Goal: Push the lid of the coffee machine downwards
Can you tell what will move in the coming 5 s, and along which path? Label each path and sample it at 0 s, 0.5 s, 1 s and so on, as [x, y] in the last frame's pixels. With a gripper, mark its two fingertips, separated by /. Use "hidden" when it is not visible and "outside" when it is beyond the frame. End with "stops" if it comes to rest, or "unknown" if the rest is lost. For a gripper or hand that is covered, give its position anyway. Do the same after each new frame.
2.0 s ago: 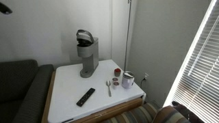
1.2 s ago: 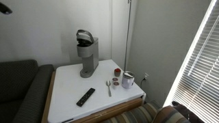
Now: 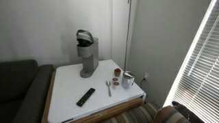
gripper: outside outside [30, 1]/outside [31, 2]/outside outside outside outside [73, 0]/[52, 2] [82, 6]/[64, 7] [79, 7]/[62, 8] [81, 9]/[65, 10]

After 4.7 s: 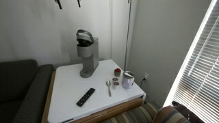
gripper: [79, 7]/[63, 9] [82, 10]/[66, 10] [82, 11]/[67, 11] [86, 17]/[72, 17] [86, 22]/[76, 22] [78, 30]/[75, 30] [74, 35]/[74, 35] [84, 20]/[83, 20] [82, 16]/[82, 16] [81, 16]/[81, 16] [82, 19]/[82, 19]

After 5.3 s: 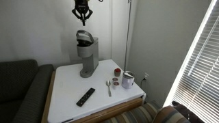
gray coffee machine lid: [85, 37] [85, 37] [85, 37] [85, 40] [84, 42] stops
gripper: [84, 25]/[84, 25] [85, 30]/[85, 30] [84, 31]/[84, 31] [81, 34]/[81, 34] [81, 38]/[81, 38] stops

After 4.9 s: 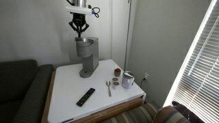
gripper: [80, 37]/[80, 37] [80, 37]/[80, 37] [80, 36]/[80, 36] [79, 36]/[79, 36] [78, 36]/[78, 36] [78, 37]/[78, 37] [78, 39]/[78, 39] [78, 43]/[78, 43] stops

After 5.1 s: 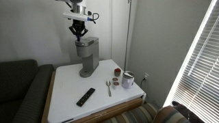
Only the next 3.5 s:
gripper: [79, 41]/[79, 41] [80, 40]/[80, 40] [80, 40]/[80, 40] [80, 41]/[80, 41] [79, 40]/[79, 40] [78, 39]/[78, 39] [77, 34]/[77, 34] [76, 29]/[76, 29]

